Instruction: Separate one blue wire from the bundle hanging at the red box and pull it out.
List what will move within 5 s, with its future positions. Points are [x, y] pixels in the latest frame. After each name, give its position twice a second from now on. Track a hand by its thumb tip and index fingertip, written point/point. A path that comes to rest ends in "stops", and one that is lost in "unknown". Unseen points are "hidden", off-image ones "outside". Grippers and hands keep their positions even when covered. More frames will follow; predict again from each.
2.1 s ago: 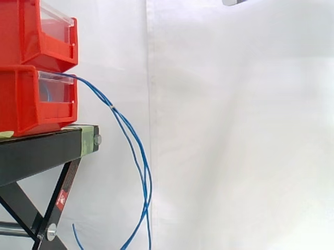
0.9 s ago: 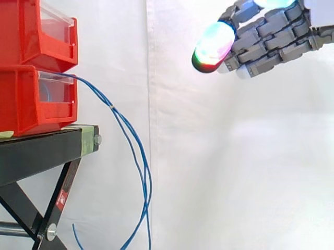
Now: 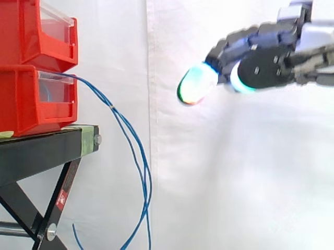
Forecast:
five-fingered robot hand: [237, 78]/[189, 94] [205, 108]/[163, 116] [190, 85]/[152, 94] [166, 94]/[134, 104] [142, 103]/[115, 115] [121, 100]/[99, 117] [114, 95]/[95, 120] [116, 105]/[100, 133] [114, 103]/[104, 130] [114, 108]/[108, 133] [113, 107]/[108, 132]

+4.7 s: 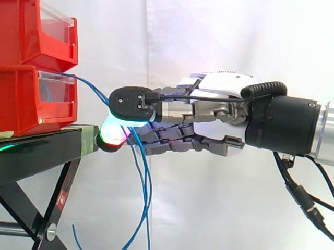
blue wire: [136, 157] [137, 157] [135, 157] [134, 154] [129, 149] [150, 137] [169, 130] [184, 142] [203, 130] [215, 104] [227, 77]
blue wire: [146, 167] [147, 167] [146, 167] [142, 166] [134, 160] [156, 151] [177, 146] [196, 157] [225, 143] [236, 115] [248, 87]
blue wire: [144, 153] [145, 153] [143, 153] [138, 151] [130, 146] [151, 134] [170, 127] [184, 139] [203, 127] [214, 101] [225, 74]
five-fingered robot hand: [115, 112]/[110, 136] [112, 104]/[107, 129] [110, 103]/[106, 129] [104, 97]/[100, 121] [92, 87]/[88, 107] [107, 73]/[102, 97] [123, 67]/[117, 94] [143, 89]/[135, 112] [151, 82]/[143, 102] [160, 59]/[151, 79] [169, 35]/[159, 57]

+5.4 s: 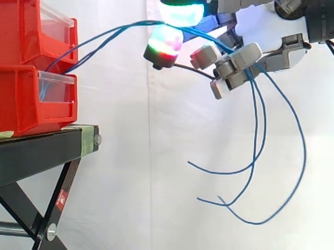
blue wire: [237, 56] [232, 55] [229, 51] [227, 47] [225, 43] [222, 42] [219, 41] [214, 38] [213, 34] [219, 32] [224, 29]
blue wire: [257, 65] [250, 64] [246, 61] [242, 57] [238, 53] [238, 51] [236, 49] [233, 46] [233, 44] [235, 44] [238, 44]
blue wire: [234, 53] [229, 52] [224, 49] [220, 45] [216, 42] [216, 39] [214, 37] [210, 34] [209, 32] [212, 33] [214, 33]
five-fingered robot hand: [176, 17]/[165, 39] [172, 18]/[164, 39] [170, 16]/[161, 37] [167, 13]/[158, 33] [165, 10]/[155, 29] [164, 5]/[155, 28] [162, 1]/[154, 26] [160, 0]/[152, 21] [159, 0]/[151, 17] stops

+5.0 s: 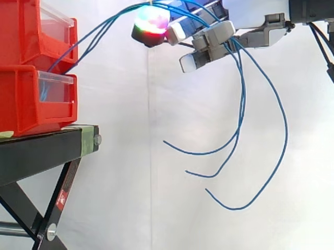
blue wire: [224, 29] [221, 33] [218, 36] [222, 30] [223, 29] [218, 33] [212, 36] [213, 34] [219, 29] [218, 29] [214, 31]
blue wire: [238, 44] [236, 44] [235, 44] [233, 48] [234, 43] [234, 43] [230, 46] [225, 48] [219, 49] [177, 67] [78, 116]
blue wire: [214, 33] [213, 34] [212, 34] [212, 34] [213, 33] [212, 32] [208, 35] [207, 36] [208, 34] [208, 29] [207, 29]
five-fingered robot hand: [160, 0]/[151, 18] [163, 0]/[152, 19] [165, 0]/[152, 20] [168, 17]/[149, 20] [159, 0]/[151, 18] [163, 0]/[151, 18] [164, 1]/[151, 18] [166, 7]/[149, 18] [168, 15]/[146, 17] [166, 7]/[147, 16] [163, 3]/[149, 16]

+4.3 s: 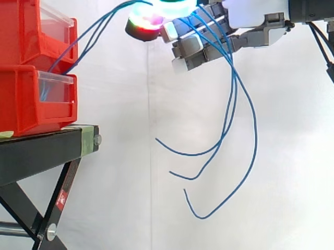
blue wire: [220, 28] [216, 30] [212, 33] [209, 29] [204, 27] [203, 29] [206, 27] [209, 26] [213, 25] [209, 26] [200, 29]
blue wire: [216, 47] [118, 97] [19, 146] [13, 146] [9, 146] [7, 146] stops
blue wire: [208, 30] [208, 29] [207, 28] [205, 23] [202, 21] [194, 25] [184, 29] [187, 27] [189, 25] [184, 26] [149, 52]
five-fingered robot hand: [166, 9]/[146, 16] [164, 5]/[148, 16] [162, 0]/[150, 16] [161, 0]/[150, 10] [161, 0]/[149, 4] [161, 0]/[148, 3] [163, 0]/[145, 5] [158, 0]/[143, 5] [152, 0]/[142, 6] [151, 0]/[142, 5] [155, 0]/[144, 3]

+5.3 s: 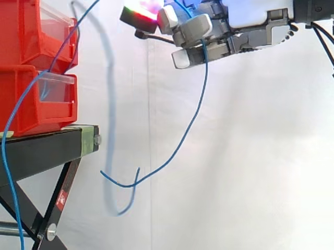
blue wire: [198, 29] [204, 31] [201, 46] [214, 70] [227, 94] [241, 119] [250, 139] [250, 148] stops
blue wire: [3, 146] [0, 147] [0, 148] [2, 149] [4, 149] [6, 149] [13, 148] [20, 149] [22, 149] stops
blue wire: [111, 86] [28, 113] [25, 133] [46, 141] [67, 150] [89, 156] [104, 156] [105, 156] stops
five-fingered robot hand: [155, 0]/[145, 2] [157, 0]/[146, 0] [170, 9]/[158, 27] [191, 42]/[180, 61] [213, 75]/[203, 94] [236, 108]/[227, 128] [256, 135]/[245, 154] [260, 145]/[249, 164] stops

